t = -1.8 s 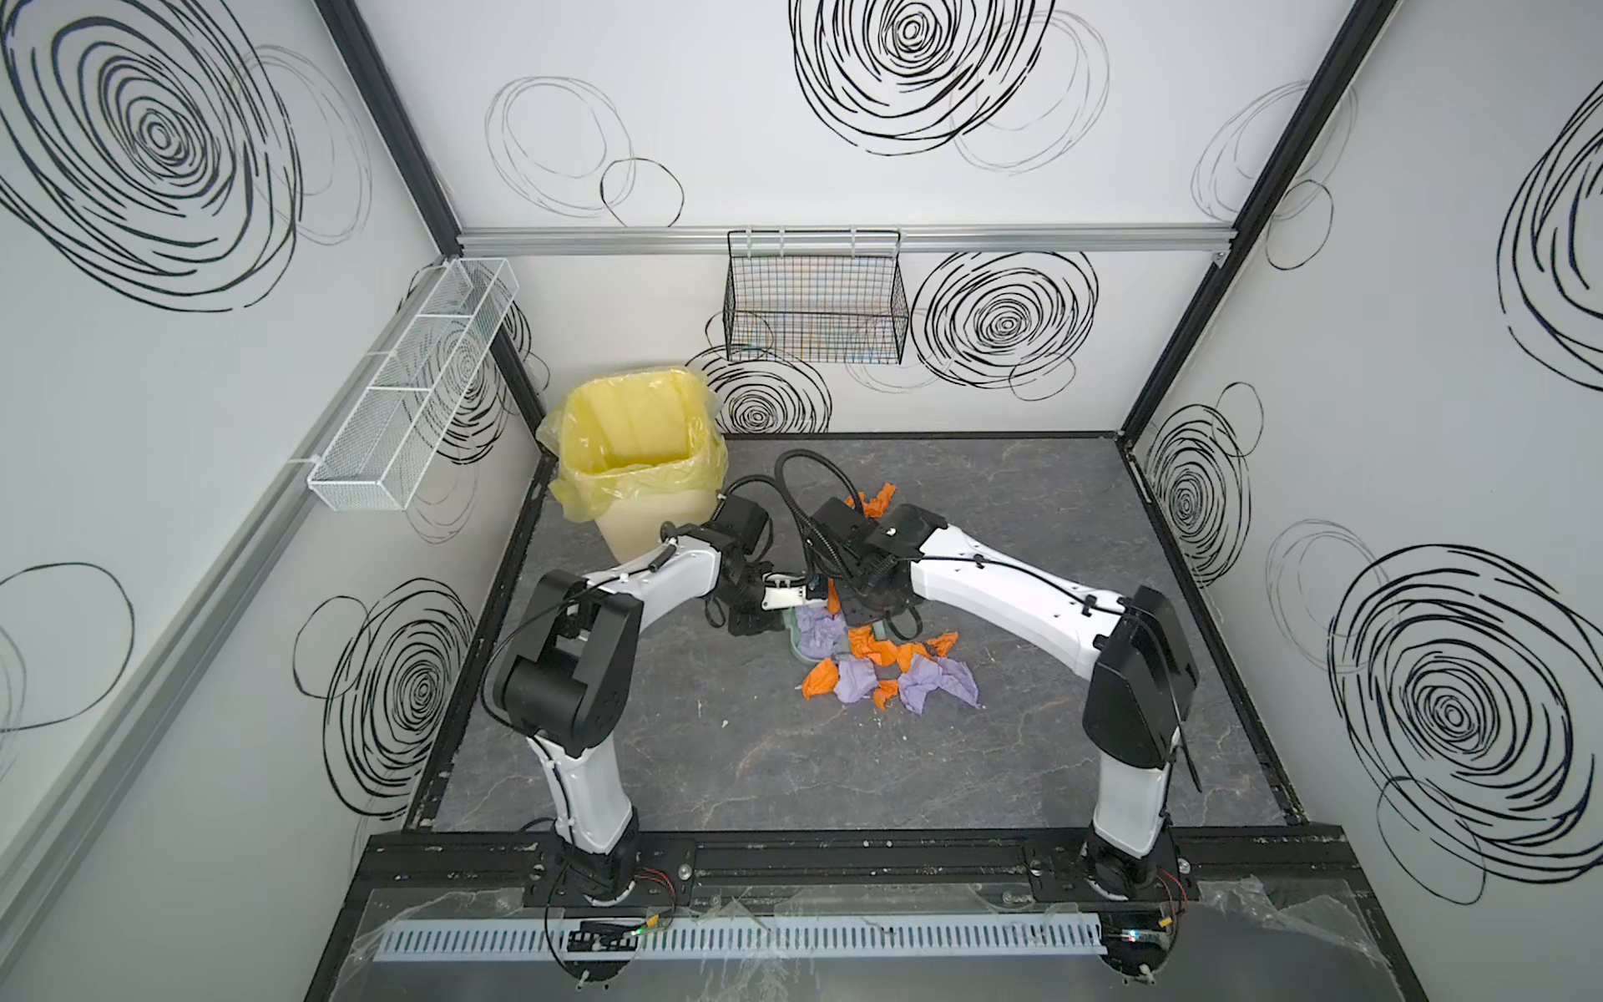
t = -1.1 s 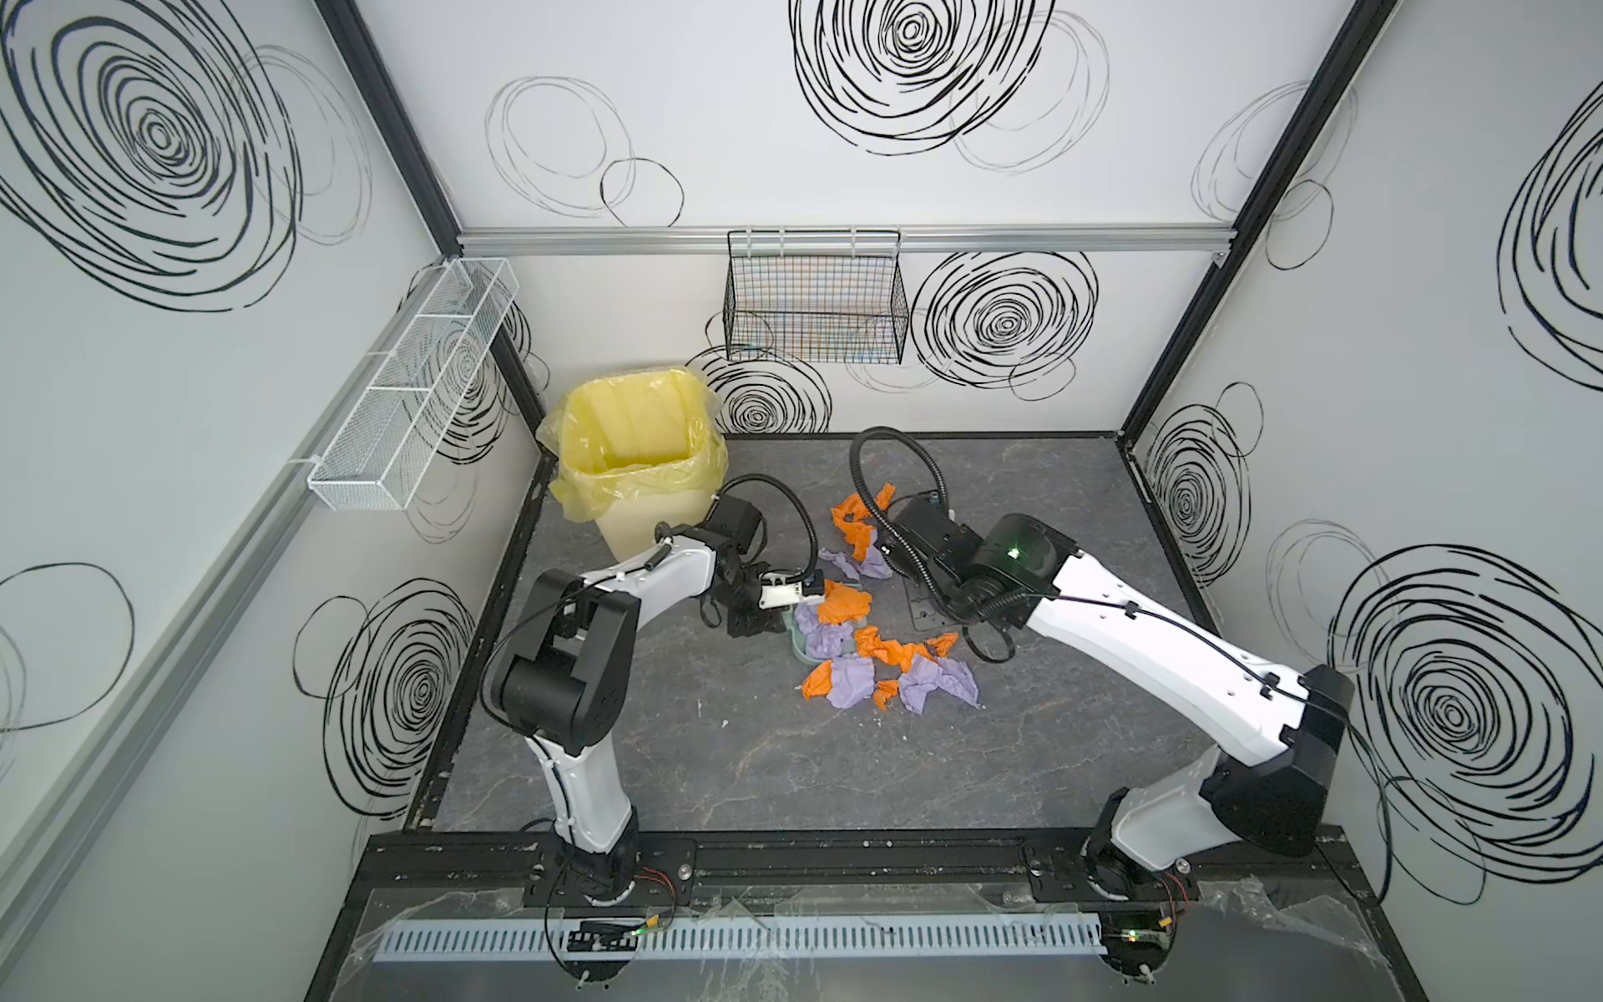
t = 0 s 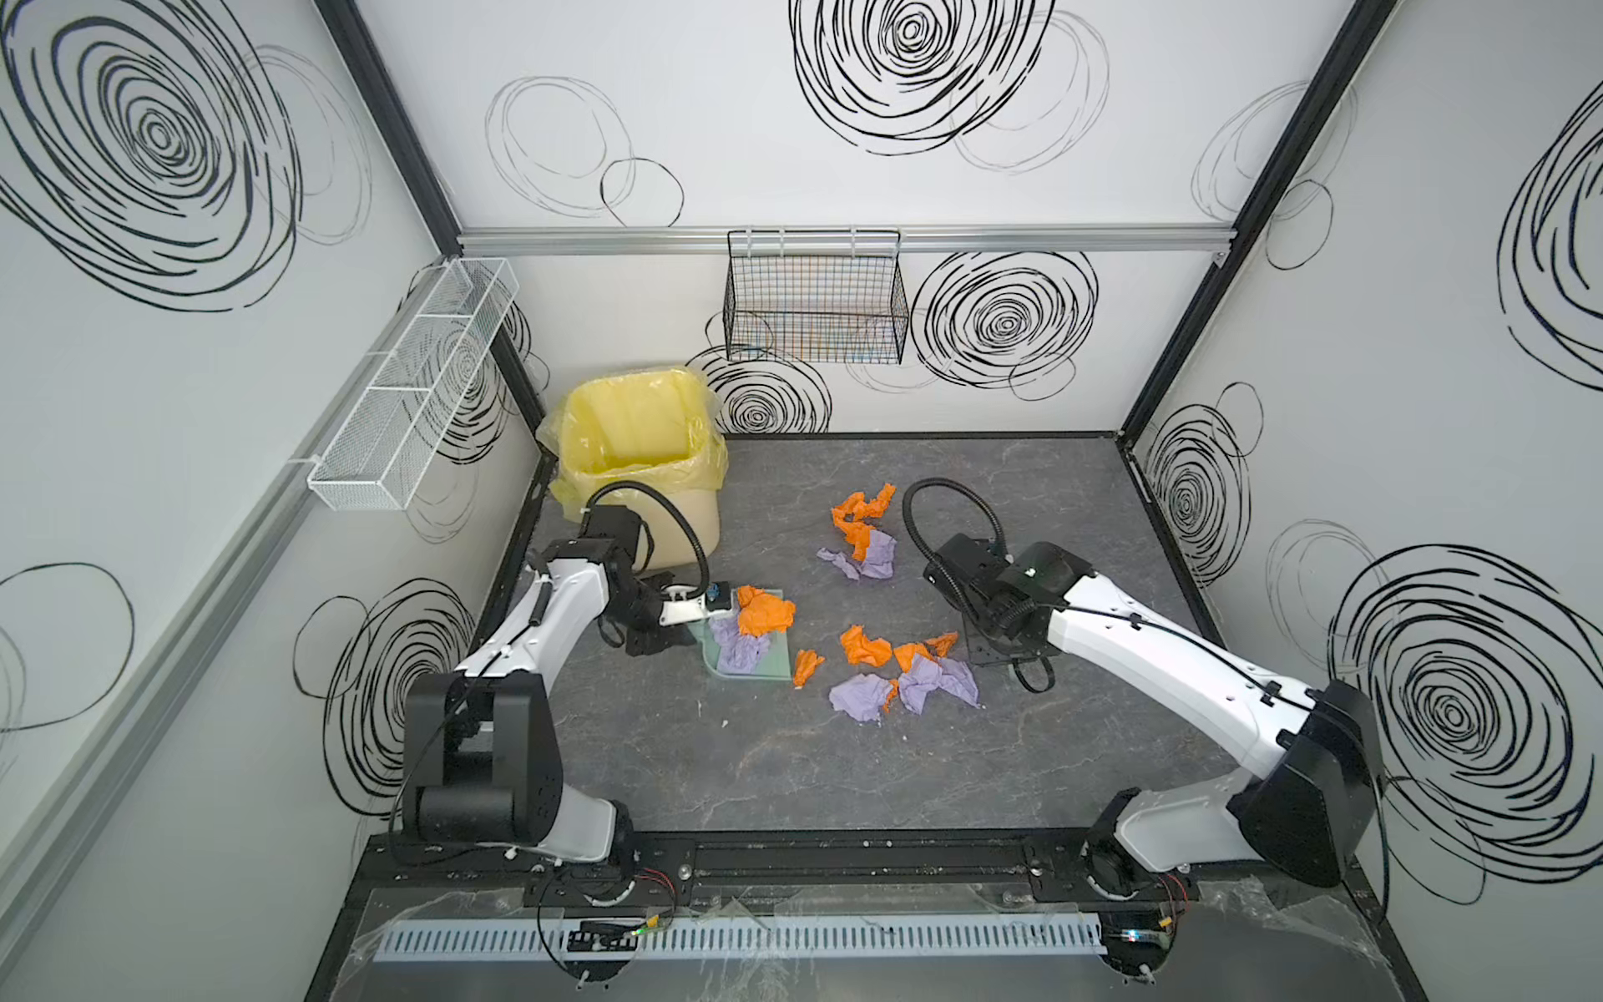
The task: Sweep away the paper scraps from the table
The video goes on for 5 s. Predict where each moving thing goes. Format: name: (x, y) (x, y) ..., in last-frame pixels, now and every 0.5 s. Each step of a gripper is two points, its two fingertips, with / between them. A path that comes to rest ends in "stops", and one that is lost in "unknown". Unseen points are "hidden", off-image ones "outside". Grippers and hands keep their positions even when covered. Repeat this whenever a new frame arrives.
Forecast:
green dustpan: (734, 629) (745, 689) (777, 699) (801, 674) (810, 659) (829, 629) (832, 574) (793, 520) (739, 467) (672, 427) (630, 409)
green hand brush: (987, 629) (954, 655) (897, 661) (854, 651) (858, 642) (917, 616) (982, 619) (971, 622) (959, 623) stops
purple paper scrap: (736, 641) (747, 697) (779, 710) (806, 691) (825, 677) (842, 646) (834, 594) (800, 541) (745, 485) (678, 444) (651, 431)
purple paper scrap: (859, 696) (859, 696) (853, 705) (844, 706) (857, 693) (894, 679) stops
purple paper scrap: (937, 681) (935, 684) (893, 697) (869, 699) (876, 682) (864, 621) (864, 566) (851, 524) (814, 575) (792, 619) (792, 619)
orange paper scrap: (764, 611) (777, 662) (799, 671) (804, 661) (810, 649) (827, 619) (814, 569) (778, 517) (725, 462) (658, 423) (643, 418)
orange paper scrap: (806, 666) (809, 669) (822, 669) (817, 654) (820, 641) (837, 606) (829, 551) (799, 499) (745, 443) (674, 403) (654, 404)
orange paper scrap: (864, 649) (864, 649) (845, 647) (819, 644) (823, 634) (839, 594) (834, 541) (813, 488) (761, 434) (689, 395) (664, 398)
orange paper scrap: (924, 649) (915, 655) hidden hidden hidden (852, 601) (847, 556) (839, 591) stops
small orange paper scrap: (889, 694) (889, 694) (880, 718) (867, 726) (875, 714) (882, 674) (899, 661) hidden hidden hidden hidden
robot's left gripper: (695, 624)/(695, 639) (701, 672)/(699, 688) (737, 680)/(734, 696) (763, 662)/(762, 677) (774, 645)/(774, 660) (788, 624)/(789, 639) (779, 573)/(780, 589) (737, 512)/(739, 528) (689, 476)/(692, 492) (618, 435)/(624, 450) (569, 418)/(574, 434)
robot's right gripper: (1004, 643)/(1009, 643) (972, 662)/(977, 661) (916, 667)/(920, 666) (865, 657)/(869, 656) (869, 648)/(873, 647) (921, 610)/(926, 609) (987, 620)/(992, 620) (976, 624)/(981, 624) (965, 628)/(969, 628) stops

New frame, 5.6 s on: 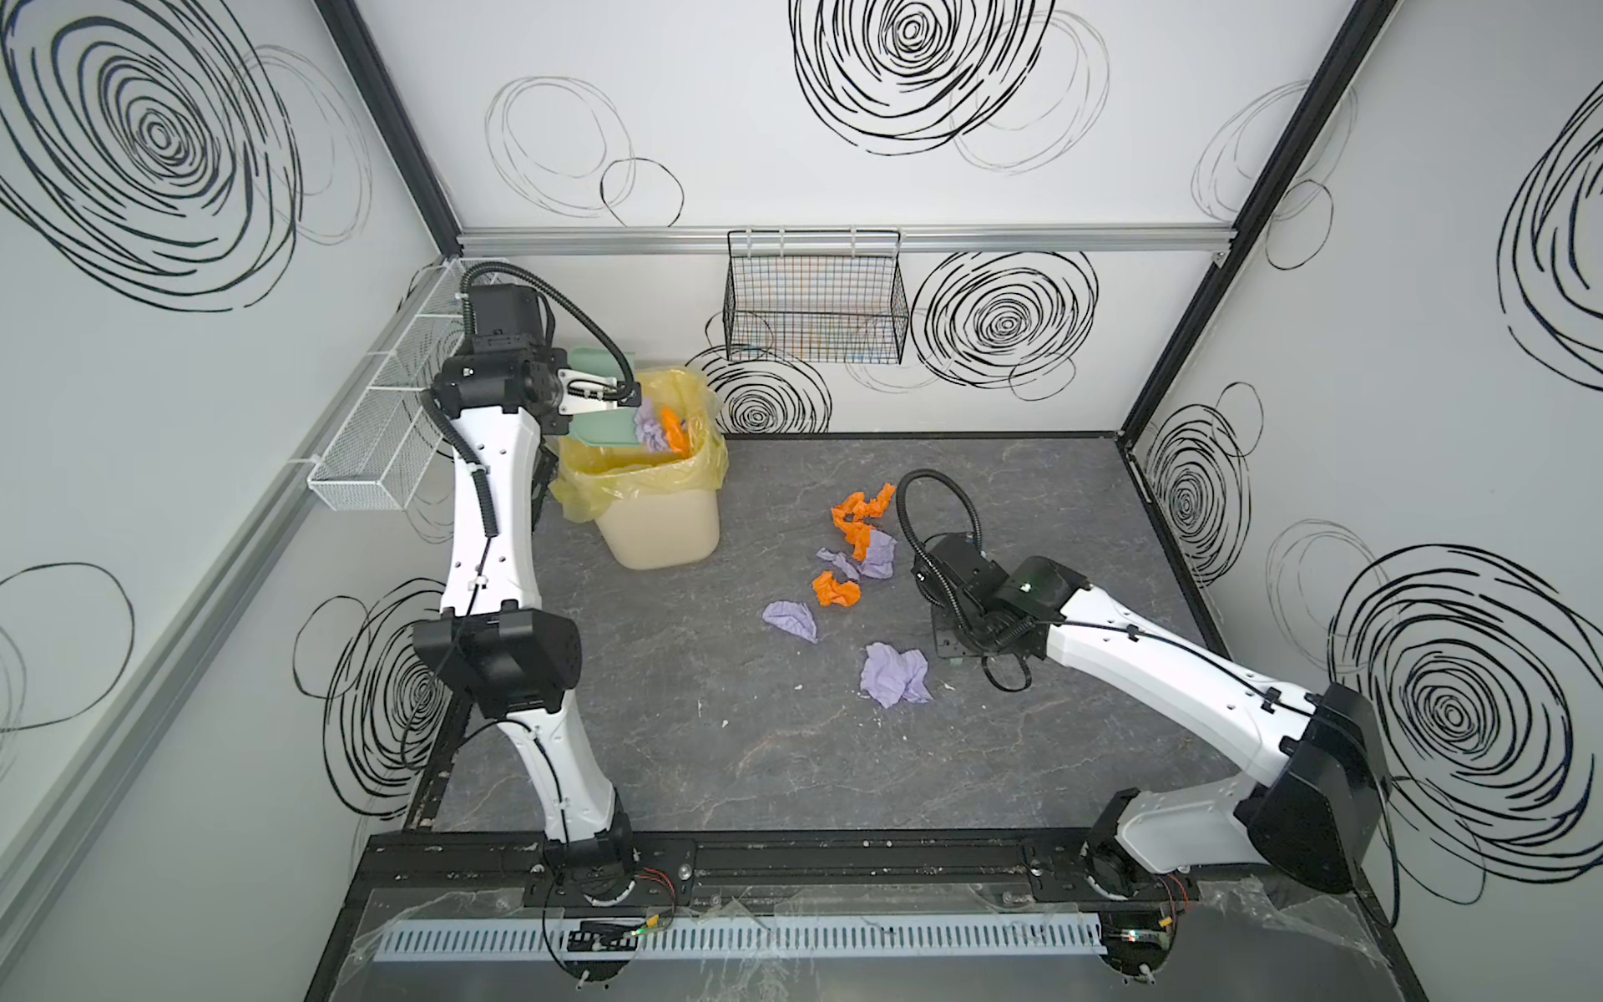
green dustpan: (601, 401) (581, 379) (648, 514) (705, 636) (711, 654) (706, 657) (699, 666) (701, 672) (719, 675) (738, 678) (758, 675)
green hand brush: (954, 624) (936, 571) (917, 488) (895, 472) (892, 521) (867, 565) (818, 597) (817, 609) (886, 592) (955, 575) (959, 607)
purple paper scrap: (792, 619) (792, 619) (792, 619) (792, 619) (792, 619) (804, 626) (826, 639) (839, 648) stops
purple paper scrap: (869, 556) (869, 556) (869, 556) (869, 556) (886, 582) (906, 612) (920, 635) (930, 648) stops
orange paper scrap: (837, 591) (837, 591) (837, 591) (837, 591) (835, 597) (829, 612) (821, 630) (824, 646) (843, 657) (863, 669) (867, 671)
long orange paper scrap: (862, 519) (862, 519) (862, 519) (860, 522) (865, 561) (877, 599) (889, 621) stops
robot's left gripper: (555, 385)/(555, 403) (495, 339)/(500, 359) (599, 521)/(604, 540) (656, 665)/(659, 683) (658, 660)/(660, 678) (663, 656)/(666, 673) (650, 665)/(653, 682) (642, 681)/(645, 698) (672, 680)/(673, 697) (694, 677)/(694, 694) (711, 670)/(712, 687)
robot's right gripper: (957, 632)/(961, 632) (949, 612)/(953, 612) (945, 466)/(948, 468) (892, 480)/(893, 483) (898, 530)/(899, 532) (926, 597)/(928, 599) (838, 574)/(840, 575) (816, 631)/(818, 633) (869, 651)/(871, 652) (937, 569)/(941, 570) (995, 613)/(999, 613)

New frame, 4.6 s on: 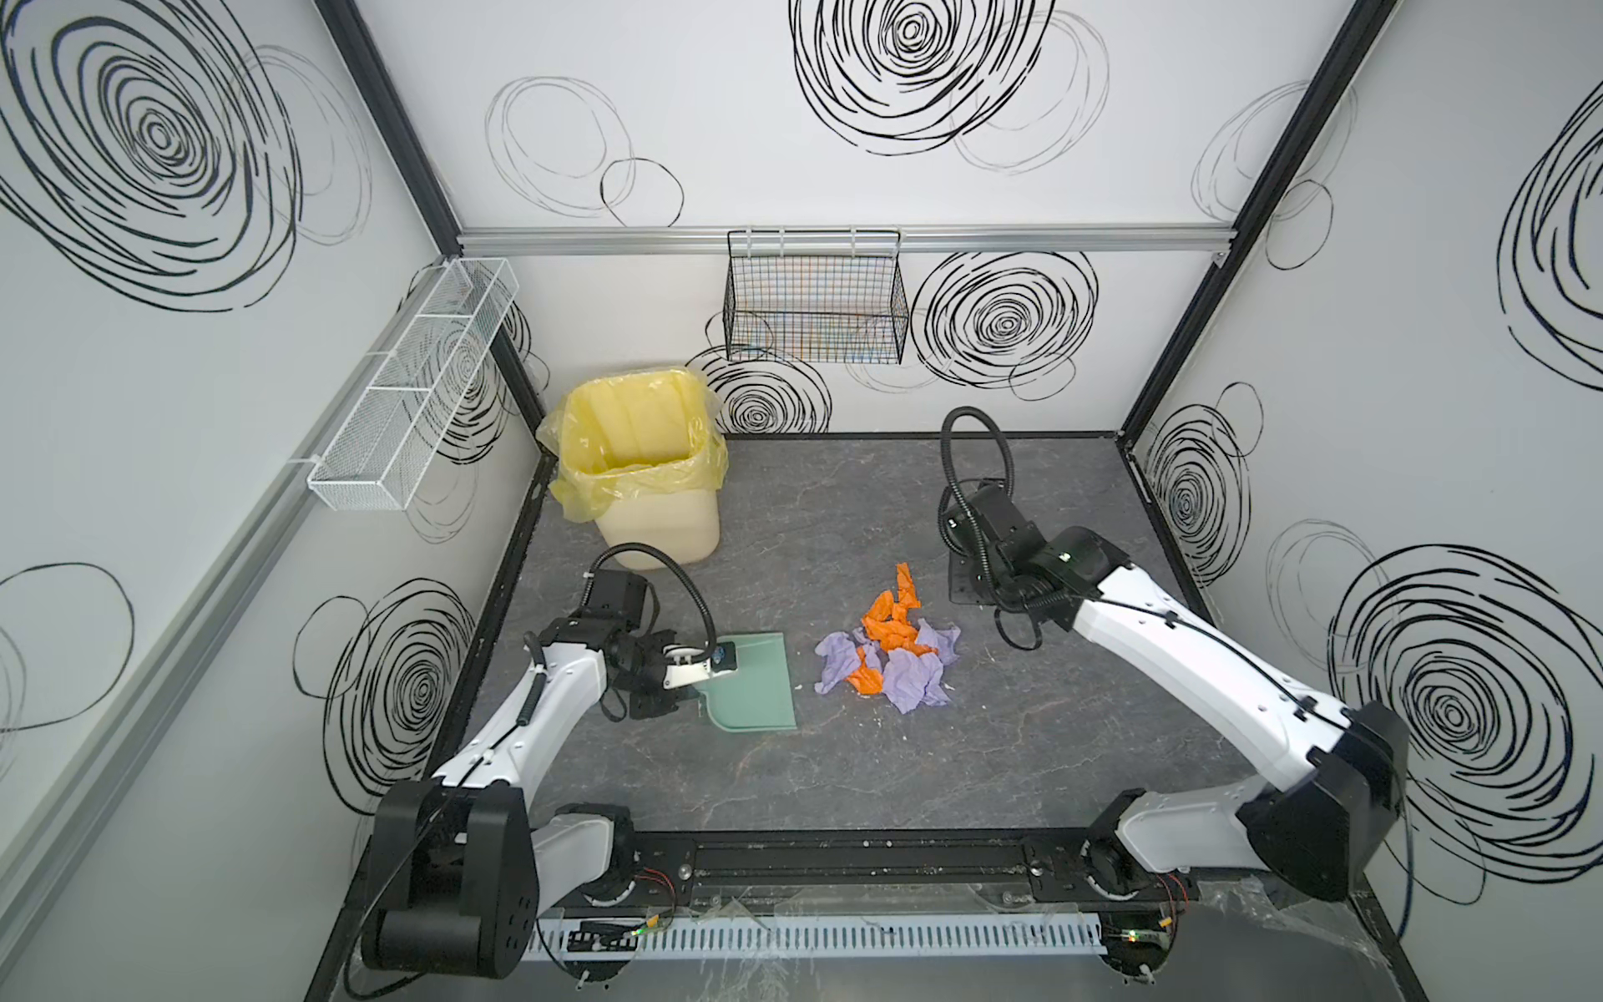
green dustpan: (741, 679) (761, 674) (781, 676) (791, 676) (800, 675) (805, 673) (800, 655) (775, 587) (699, 479) (628, 417) (601, 416)
green hand brush: (969, 571) (954, 619) (904, 647) (896, 646) (895, 641) (910, 648) (961, 673) stops
purple paper scrap: (912, 679) (912, 679) (901, 697) (898, 722) (896, 750) (894, 772) stops
purple paper scrap: (837, 659) (837, 659) (823, 663) (818, 665) (814, 667) (810, 668) (803, 650) (775, 582) (697, 479) (627, 421) hidden
purple paper scrap: (937, 644) (934, 644) (899, 666) (884, 676) (873, 685) (864, 691) (872, 681) stops
orange paper scrap: (867, 671) (867, 671) (853, 678) (840, 683) (827, 688) (815, 690) (812, 675) (791, 611) (716, 506) (642, 443) (616, 443)
long orange paper scrap: (892, 616) (892, 621) (865, 643) (853, 637) (842, 627) (835, 619) (853, 617) stops
robot's left gripper: (696, 677)/(696, 694) (714, 671)/(715, 688) (736, 672)/(736, 688) (754, 674)/(754, 690) (761, 673)/(762, 689) (753, 670)/(754, 685) (748, 664)/(750, 680) (727, 594)/(729, 612) (647, 502)/(651, 520) (558, 399)/(565, 417) (557, 410)/(558, 427)
robot's right gripper: (966, 573)/(970, 573) (988, 619)/(992, 618) (933, 648)/(937, 647) (873, 665)/(877, 664) (852, 651)/(856, 650) (911, 652)/(915, 651) (971, 688)/(975, 688) (966, 678)/(970, 678) stops

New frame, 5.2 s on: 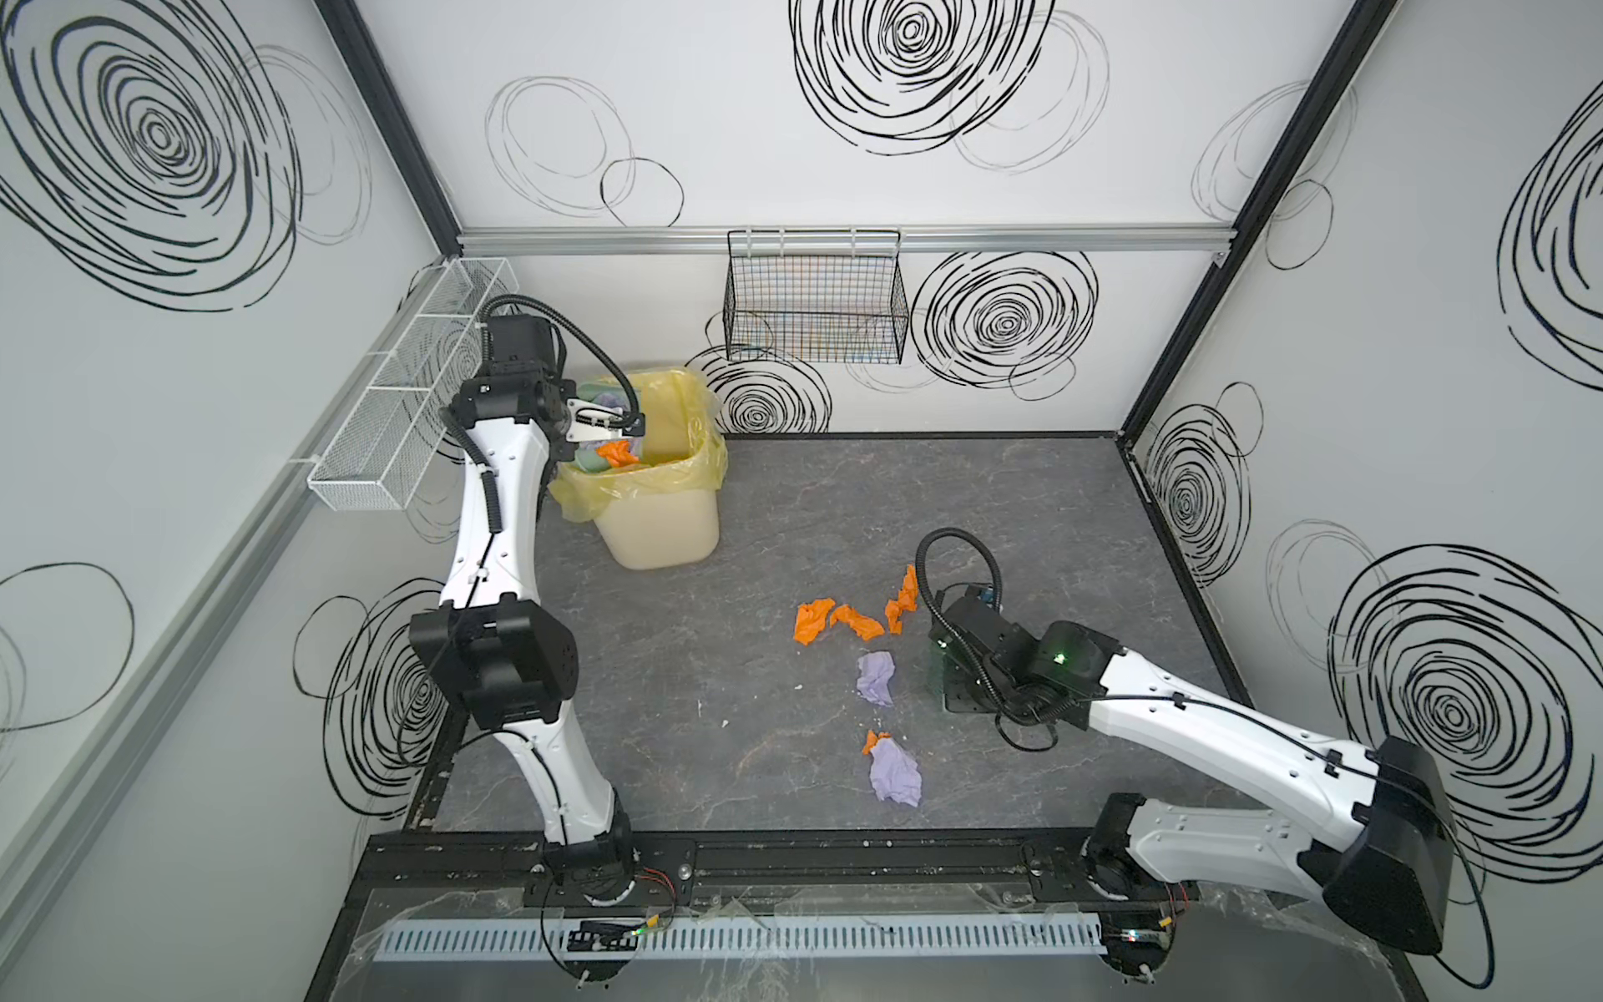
green dustpan: (599, 423) (596, 406) (601, 323) (694, 541) (714, 586) (732, 647) (739, 664) (735, 665) (734, 666) (749, 671) (766, 669)
green hand brush: (957, 676) (957, 676) (957, 666) (904, 694) (917, 746) (899, 675) (911, 569) (855, 542) (833, 593) (863, 590) (935, 542)
purple paper scrap: (894, 772) (894, 772) (894, 772) (894, 772) (877, 754) (884, 707) (887, 687) stops
purple paper scrap: (874, 676) (874, 676) (874, 676) (874, 676) (874, 676) (874, 651) (874, 638) stops
small orange paper scrap: (872, 741) (872, 741) (872, 741) (872, 741) (857, 729) (857, 693) (857, 679) stops
robot's left gripper: (559, 417)/(558, 434) (552, 392)/(550, 409) (538, 327)/(543, 348) (630, 545)/(634, 564) (655, 593)/(660, 611) (674, 651)/(677, 668) (689, 668)/(691, 684) (685, 669)/(687, 686) (681, 670)/(684, 687) (694, 674)/(696, 691) (715, 669)/(717, 685)
robot's right gripper: (958, 683)/(962, 684) (956, 681)/(960, 681) (957, 671)/(961, 672) (934, 706)/(938, 705) (941, 761)/(944, 760) (929, 684)/(933, 684) (945, 583)/(949, 583) (870, 548)/(873, 549) (847, 609)/(849, 610) (884, 628)/(886, 629) (968, 554)/(972, 555)

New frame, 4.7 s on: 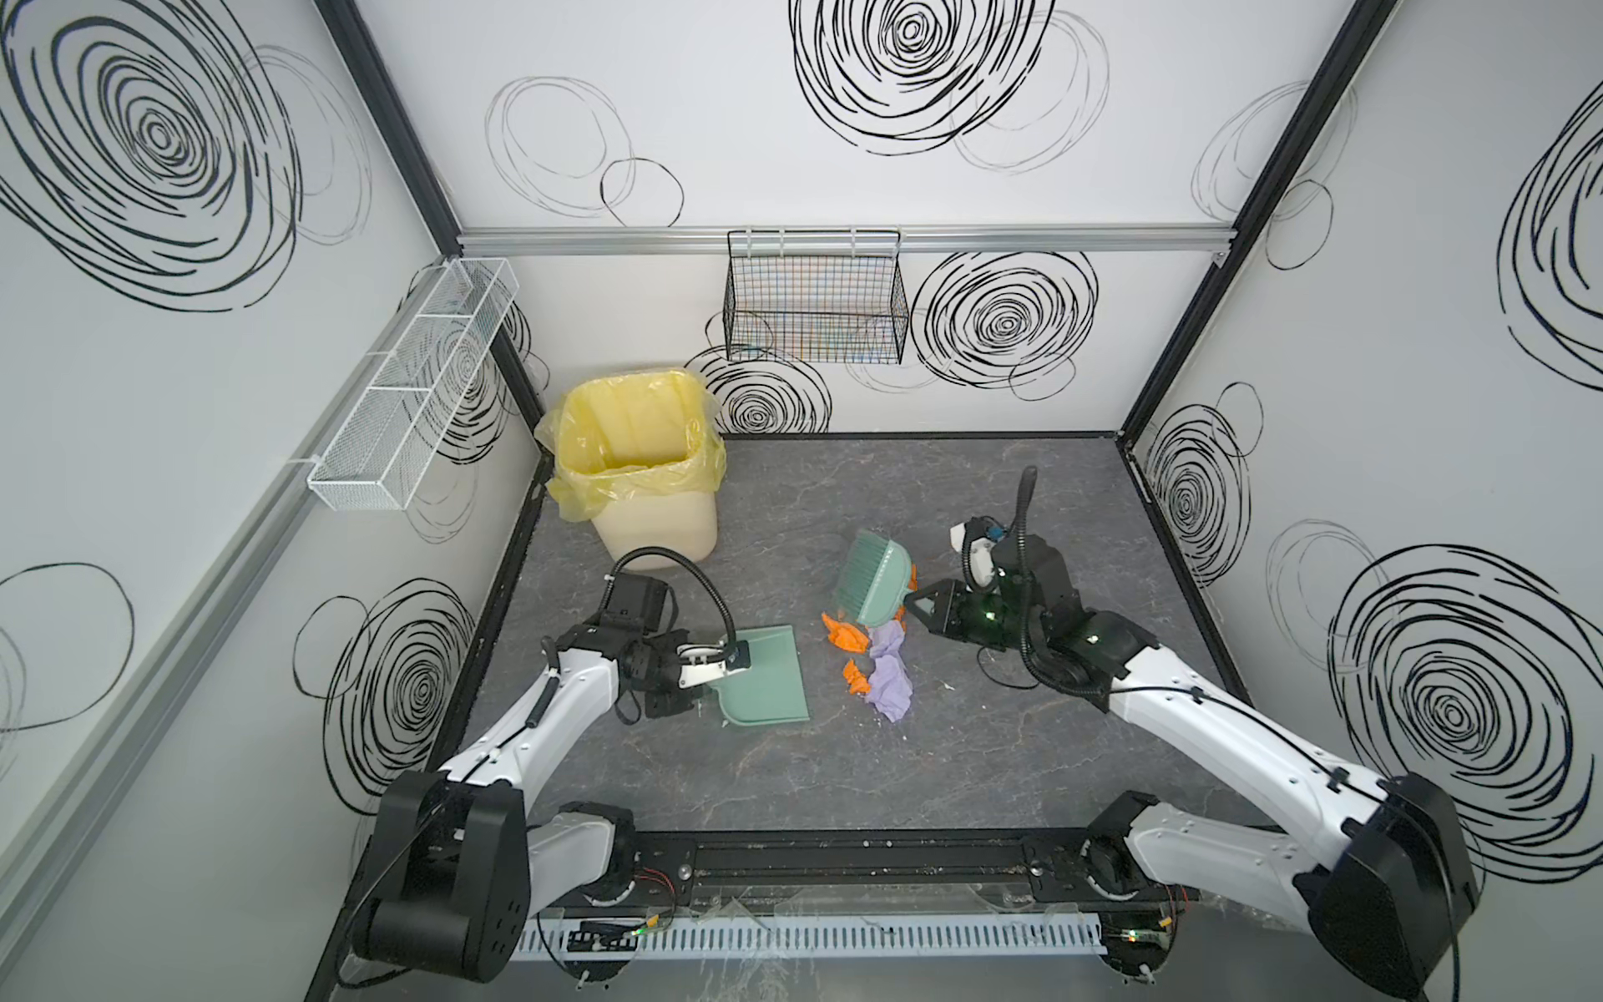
green dustpan: (756, 674) (770, 665) (779, 654) (786, 654) (792, 653) (797, 651) (780, 649) (768, 681) (777, 687) (791, 685) (802, 683)
green hand brush: (879, 581) (921, 558) (887, 599) (860, 626) (842, 632) (843, 624) (907, 608) (934, 642) (911, 663) (878, 677) (856, 682)
purple paper scrap: (889, 689) (889, 689) (889, 689) (887, 698) (889, 701) (892, 701) (892, 701) (892, 701) (876, 704) (855, 708) (838, 713)
purple paper scrap: (884, 641) (884, 641) (884, 641) (870, 663) (857, 669) (851, 658) (854, 644) (854, 644) hidden hidden hidden
long orange paper scrap: (864, 621) (862, 619) (854, 624) (825, 640) (803, 649) (789, 652) (772, 654) (760, 684) (770, 691) (783, 690) (794, 688)
small orange paper scrap: (857, 679) (857, 679) (857, 679) (851, 690) (848, 696) (847, 699) (847, 699) (847, 699) (835, 692) (821, 683) (810, 675)
robot's left gripper: (707, 673)/(708, 690) (719, 655)/(721, 671) (733, 653)/(734, 668) (737, 653)/(739, 668) (743, 650)/(745, 665) (747, 650)/(749, 665) (733, 649)/(734, 664) (716, 676)/(715, 693) (730, 684)/(729, 701) (750, 679)/(750, 695) (759, 675)/(759, 691)
robot's right gripper: (905, 603)/(907, 604) (978, 570)/(982, 570) (927, 592)/(930, 590) (884, 622)/(887, 621) (841, 642)/(845, 641) (835, 627)/(839, 626) (907, 613)/(912, 613) (961, 644)/(965, 644) (917, 685)/(921, 683) (862, 683)/(866, 682) (849, 686)/(853, 685)

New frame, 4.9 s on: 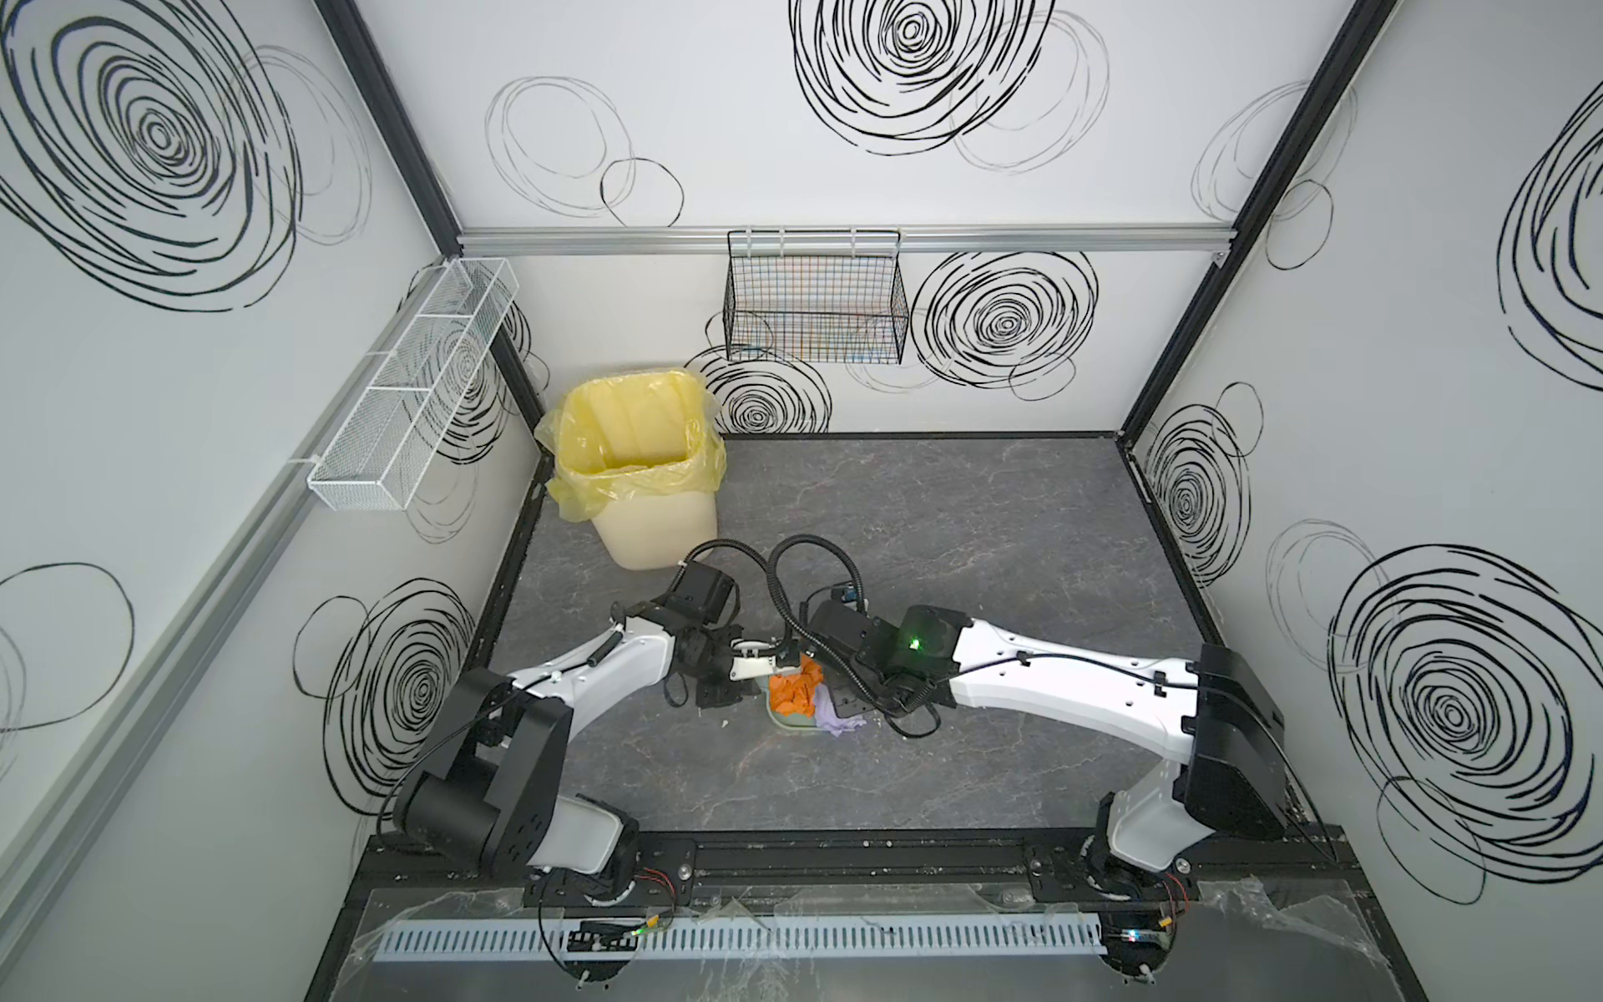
green dustpan: (801, 684) (803, 679) (804, 675) (797, 659) (792, 650) (789, 649) (785, 651) (780, 649) (774, 650) (757, 644) (732, 636)
green hand brush: (852, 689) (874, 654) (897, 618) (870, 618) (862, 633) (883, 640) (864, 701) (837, 662) (877, 627) (912, 632) (888, 662)
purple paper scrap: (839, 711) (836, 718) (832, 725) (832, 710) (832, 699) (830, 699) (805, 706) (779, 702) (772, 705) (770, 731) (769, 759)
long orange paper scrap: (794, 689) (796, 683) (798, 677) (792, 664) (786, 656) (781, 656) (777, 659) (772, 657) (766, 658) (751, 654) (726, 646)
small orange paper scrap: (809, 676) (812, 672) (816, 667) (809, 654) (803, 646) (796, 647) (794, 651) (790, 651) (784, 652) (768, 647) (744, 638)
robot's left gripper: (758, 676)/(758, 691) (763, 673)/(763, 689) (759, 671)/(759, 687) (748, 655)/(749, 670) (749, 648)/(750, 662) (740, 650)/(741, 665) (736, 651)/(736, 666) (731, 654)/(732, 669) (729, 654)/(729, 669) (706, 649)/(705, 664) (674, 639)/(674, 654)
robot's right gripper: (848, 687)/(853, 685) (870, 656)/(874, 656) (917, 603)/(922, 602) (884, 614)/(887, 613) (843, 644)/(846, 643) (893, 647)/(898, 646) (878, 731)/(882, 730) (850, 686)/(854, 685) (881, 650)/(885, 650) (919, 647)/(923, 647) (916, 654)/(920, 654)

